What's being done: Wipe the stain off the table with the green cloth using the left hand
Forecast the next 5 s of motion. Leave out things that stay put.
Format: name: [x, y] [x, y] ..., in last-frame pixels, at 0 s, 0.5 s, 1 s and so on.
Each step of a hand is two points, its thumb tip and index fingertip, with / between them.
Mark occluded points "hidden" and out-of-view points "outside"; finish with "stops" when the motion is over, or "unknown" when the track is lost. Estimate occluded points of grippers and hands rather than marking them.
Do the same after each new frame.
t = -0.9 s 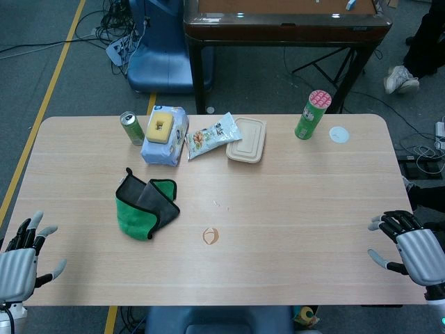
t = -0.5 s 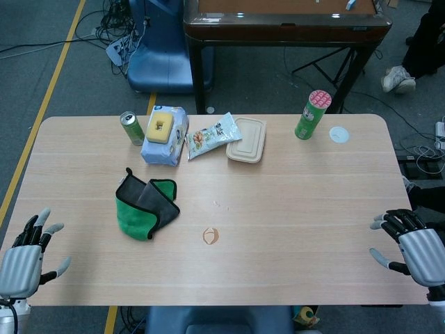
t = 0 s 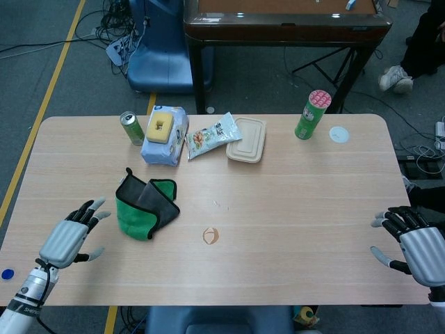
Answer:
green and grey cloth: [145, 207] [145, 207] [145, 207] [146, 207] [145, 209] [143, 215] [146, 222] [169, 230] [199, 238] [209, 240] [203, 227]
left robot hand: [103, 248]/[110, 213] [128, 234]/[144, 200] [133, 224]/[152, 190] [137, 222]/[159, 192] [141, 224]/[160, 199] [141, 227]/[156, 207] [148, 230]/[158, 213] [171, 235]/[177, 218] [199, 243]/[205, 224] [210, 245]/[216, 226] [201, 229]/[207, 213]
right robot hand: [371, 248]/[371, 225] [373, 248]/[373, 225] [376, 248]/[377, 225] [378, 248]/[379, 225] [381, 248]/[382, 225] [380, 248]/[381, 225] [379, 248]/[381, 225] [380, 248]/[381, 225] [380, 249]/[382, 226] stops

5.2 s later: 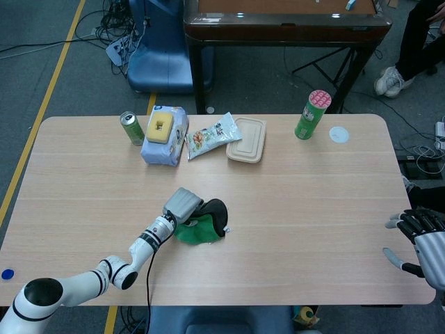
green and grey cloth: [200, 221] [200, 223] [209, 243] [211, 245] [201, 227] [182, 206] [168, 196] [162, 194] [159, 198] stops
left robot hand: [197, 222]/[202, 207] [199, 227]/[205, 210] [213, 258]/[222, 239] [211, 254]/[220, 237] [199, 231]/[207, 216] [179, 211]/[184, 194] [166, 199]/[169, 181] [158, 196]/[161, 169] [143, 201]/[146, 161] [106, 218]/[102, 175] [81, 238]/[70, 194]
right robot hand: [384, 248]/[386, 226] [382, 248]/[383, 225] [381, 248]/[383, 225] [382, 248]/[384, 225] [382, 247]/[384, 225] [379, 247]/[381, 225] [377, 247]/[378, 225] [376, 247]/[378, 224] [375, 247]/[376, 224] [367, 246]/[366, 224] [355, 247]/[353, 225]

